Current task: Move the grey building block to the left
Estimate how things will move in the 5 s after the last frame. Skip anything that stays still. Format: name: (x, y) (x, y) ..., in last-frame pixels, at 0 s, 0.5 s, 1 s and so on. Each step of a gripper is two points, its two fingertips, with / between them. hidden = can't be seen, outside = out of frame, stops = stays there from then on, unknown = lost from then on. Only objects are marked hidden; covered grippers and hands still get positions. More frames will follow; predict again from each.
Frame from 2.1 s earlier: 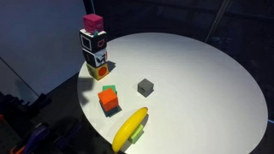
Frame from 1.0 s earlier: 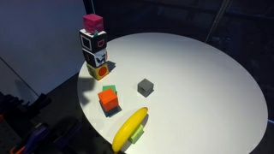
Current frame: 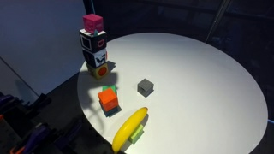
gripper: outside outside (113, 1)/(99, 1) (126, 17)/(112, 15) (132, 26)/(118, 19) (137, 25)/(122, 15) (136, 26)/(121, 16) (137, 30)/(122, 20) (138, 41)/(124, 30) (142, 50)/(126, 40) (148, 64)/(130, 54)

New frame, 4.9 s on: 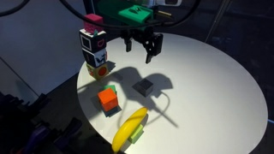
gripper: (147, 63)/(129, 52) (148, 70)/(132, 60) (152, 74)/(136, 64) (154, 79)/(138, 70) (154, 79)/(138, 70) (153, 80)/(138, 71) (154, 81)/(139, 72) (155, 84)/(140, 75) (155, 86)/(140, 77) (154, 87)/(140, 79) (151, 87)/(142, 82)

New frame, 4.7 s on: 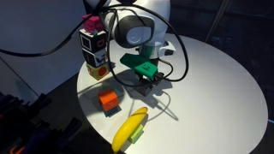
grey building block: (145, 87) (145, 87) (146, 83) (148, 79) (143, 76) (137, 78) (130, 80) (126, 81) (122, 79) (119, 78) (115, 79)
gripper: (152, 88)/(141, 81) (151, 87)/(142, 82) (152, 85)/(144, 80) (154, 79)/(145, 74) (151, 74)/(141, 70) (144, 76)/(134, 72) (137, 79)/(126, 76) (133, 79)/(121, 77) (130, 75)/(118, 73) (126, 75)/(113, 74) (122, 76)/(109, 76)

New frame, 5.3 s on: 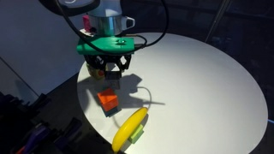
grey building block: (113, 80) (110, 82) (108, 83) (107, 83) (107, 83) (107, 84) stops
gripper: (120, 77)/(107, 77) (117, 79)/(104, 79) (115, 80)/(102, 80) (114, 80)/(101, 80) (114, 80)/(101, 80) (114, 81)/(101, 81) (115, 82)/(102, 82) (119, 82)/(99, 82) (120, 81)/(99, 81) (120, 80)/(100, 79) (122, 79)/(102, 77)

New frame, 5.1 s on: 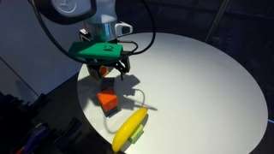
gripper: (122, 80)/(102, 77) (116, 83)/(98, 77) (109, 78)/(93, 70) (106, 70)/(92, 62) (104, 61)/(90, 53) (104, 50)/(91, 42) (104, 40)/(91, 33) (102, 34)/(88, 27) (97, 22)/(83, 16) (87, 15)/(72, 8) (73, 17)/(56, 10)

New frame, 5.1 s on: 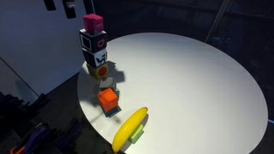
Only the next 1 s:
gripper: (70, 19)/(53, 12) (67, 25)/(47, 17) (67, 26)/(47, 17)

